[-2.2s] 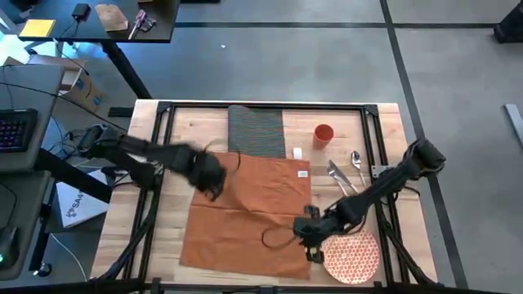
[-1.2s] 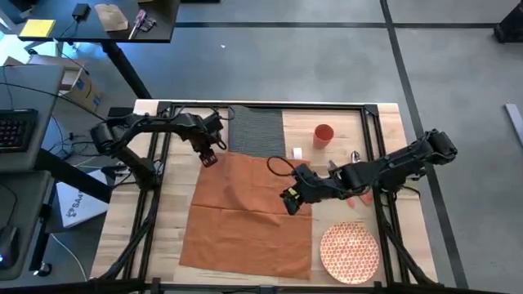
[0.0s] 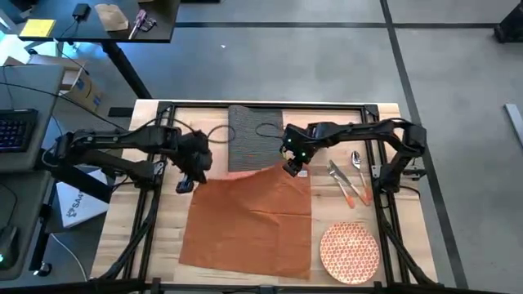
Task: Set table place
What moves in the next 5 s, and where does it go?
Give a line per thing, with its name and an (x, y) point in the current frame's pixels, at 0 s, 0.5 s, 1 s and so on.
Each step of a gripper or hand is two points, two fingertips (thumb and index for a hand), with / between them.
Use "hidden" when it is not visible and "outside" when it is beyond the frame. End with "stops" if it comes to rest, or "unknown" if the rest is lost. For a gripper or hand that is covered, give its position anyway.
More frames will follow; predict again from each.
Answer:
orange cloth napkin: (249, 220) (249, 221) (249, 221) (251, 216) (261, 188) (261, 202) (260, 213) stops
left gripper: (205, 180)/(202, 182) (205, 185)/(202, 186) (205, 184)/(202, 186) (206, 174)/(203, 176) (206, 136)/(203, 138) (202, 166)/(199, 168) (203, 202)/(201, 204) (206, 209)/(204, 211) (205, 217)/(202, 220) (205, 223)/(202, 226) (201, 222)/(197, 230)
right gripper: (283, 153)/(288, 163) (284, 155)/(292, 164) (288, 156)/(296, 163) (294, 160)/(298, 163) (296, 140)/(299, 143) (273, 169)/(275, 173) (285, 217)/(287, 220) (287, 219)/(289, 222) (291, 229)/(293, 232) (292, 231)/(293, 234) (294, 227)/(298, 239)

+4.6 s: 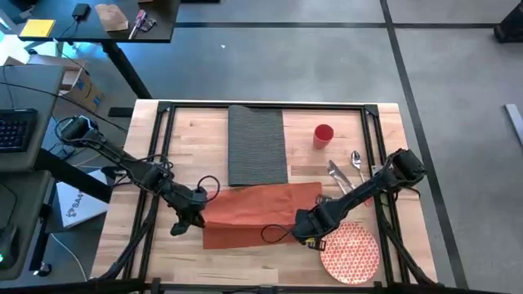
orange cloth napkin: (262, 216) (261, 216) (253, 216) (244, 216) (239, 216) (239, 216) (236, 217) stops
left gripper: (205, 224)/(203, 227) (199, 222)/(195, 231) (199, 212)/(193, 220) (199, 202)/(191, 208) (203, 196)/(193, 201) (215, 196)/(201, 198) (221, 189)/(217, 192) (254, 180)/(248, 185) (269, 181)/(263, 191) (274, 184)/(269, 191) (272, 188)/(270, 191)
right gripper: (292, 231)/(293, 234) (294, 226)/(299, 240) (289, 220)/(294, 233) (285, 214)/(290, 225) (282, 205)/(286, 215) (281, 190)/(285, 201) (274, 189)/(276, 194) (266, 182)/(268, 186) (266, 182)/(268, 186) (265, 181)/(268, 187) (267, 185)/(271, 195)

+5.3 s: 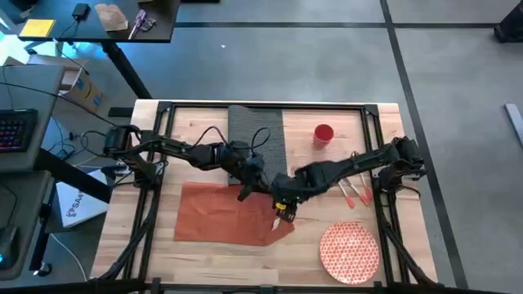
orange cloth napkin: (234, 214) (226, 215) (222, 215) (220, 215) (218, 215) (215, 216) (214, 216) (217, 209) (234, 167) (257, 114) (261, 150)
left gripper: (272, 189)/(270, 192) (261, 196)/(259, 199) (254, 201)/(252, 204) (250, 203)/(247, 205) (241, 203)/(238, 205) (221, 205)/(217, 206) (217, 204)/(213, 206) (218, 191)/(215, 193) (222, 127)/(220, 131) (227, 89)/(225, 93) (234, 165)/(232, 168)
right gripper: (270, 192)/(275, 205) (273, 197)/(275, 213) (269, 200)/(270, 214) (266, 201)/(265, 215) (266, 202)/(265, 217) (267, 207)/(268, 222) (252, 214)/(253, 231) (256, 212)/(257, 216) (277, 135)/(277, 139) (292, 98)/(292, 102) (281, 175)/(282, 179)

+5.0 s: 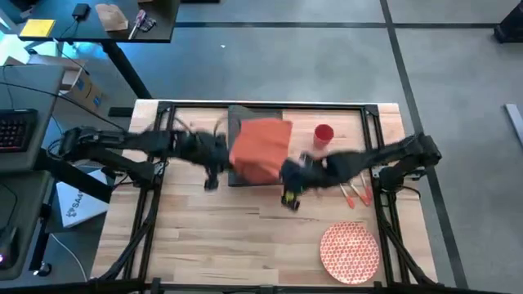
orange cloth napkin: (261, 150) (263, 203) (261, 241) (259, 196) (261, 163) (266, 170) (270, 205) (272, 204) (270, 199) stops
left gripper: (234, 165)/(232, 168) (231, 230)/(230, 234) (239, 253)/(238, 256) (242, 173)/(241, 177) (241, 142)/(240, 145) (240, 172)/(238, 176) (245, 212)/(244, 215) (256, 192)/(254, 195) (261, 174)/(259, 177) (258, 171)/(253, 180) (251, 188)/(244, 198)
right gripper: (281, 175)/(282, 179) (288, 247)/(288, 252) (292, 268)/(293, 272) (285, 182)/(286, 186) (291, 149)/(291, 153) (296, 183)/(295, 187) (289, 226)/(290, 230) (283, 201)/(284, 205) (275, 176)/(275, 180) (275, 172)/(277, 182) (283, 184)/(286, 198)

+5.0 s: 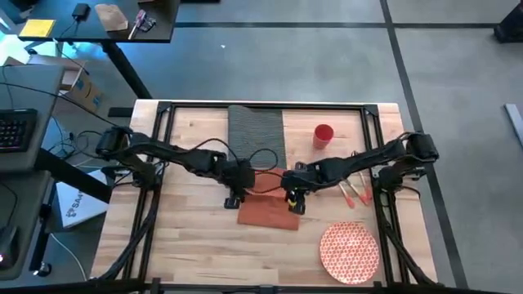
orange cloth napkin: (270, 199) (268, 201) (266, 203) (260, 209) (255, 216) (251, 224) (247, 224) (230, 217) (206, 206) (196, 201) (196, 201)
left gripper: (251, 188)/(244, 198) (251, 194)/(246, 203) (252, 200)/(248, 207) (246, 214)/(240, 223) (239, 228)/(233, 239) (233, 241)/(226, 252) (251, 233)/(245, 242) (243, 223)/(237, 232) (217, 212)/(211, 221) (209, 209)/(200, 220) (215, 211)/(201, 223)
right gripper: (283, 184)/(286, 198) (283, 187)/(286, 201) (284, 191)/(287, 204) (283, 202)/(287, 215) (283, 214)/(287, 227) (281, 222)/(286, 236) (296, 226)/(298, 241) (302, 224)/(303, 240) (303, 218)/(302, 234) (313, 190)/(310, 206) (321, 171)/(320, 183)
person's hand: outside outside outside outside outside outside outside outside outside (482, 11)/(477, 15) (487, 23)/(482, 26)

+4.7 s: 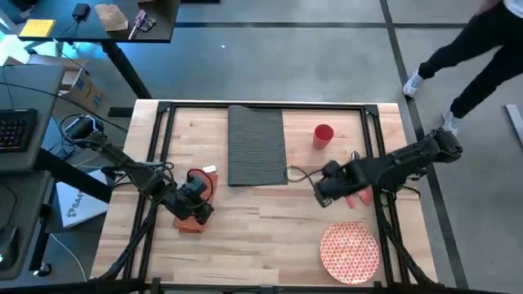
fork with orange handle: (341, 188) (341, 188) (314, 189) (287, 189) (260, 190) (253, 188) (240, 189) (202, 197) (196, 202) stops
left gripper: (211, 210)/(200, 222) (218, 212)/(202, 223) (227, 195)/(217, 205) (237, 178)/(231, 188) (246, 162)/(246, 170) (250, 164)/(248, 171) (240, 171)/(238, 175) (209, 184)/(206, 186) (204, 180)/(200, 183) (205, 185)/(198, 187) (203, 185)/(193, 188)
right gripper: (320, 173)/(316, 189) (322, 170)/(322, 179) (300, 173)/(301, 181) (279, 177)/(280, 183) (257, 180)/(259, 185) (249, 178)/(251, 183) (250, 177)/(254, 187) (259, 180)/(262, 191) (262, 192)/(265, 203) stops
person's hand: (482, 11)/(477, 15) (489, 30)/(485, 33) outside outside outside outside (511, 71)/(506, 70) (511, 68)/(506, 67) (511, 62)/(506, 63) (512, 56)/(507, 57) (506, 56)/(501, 58)

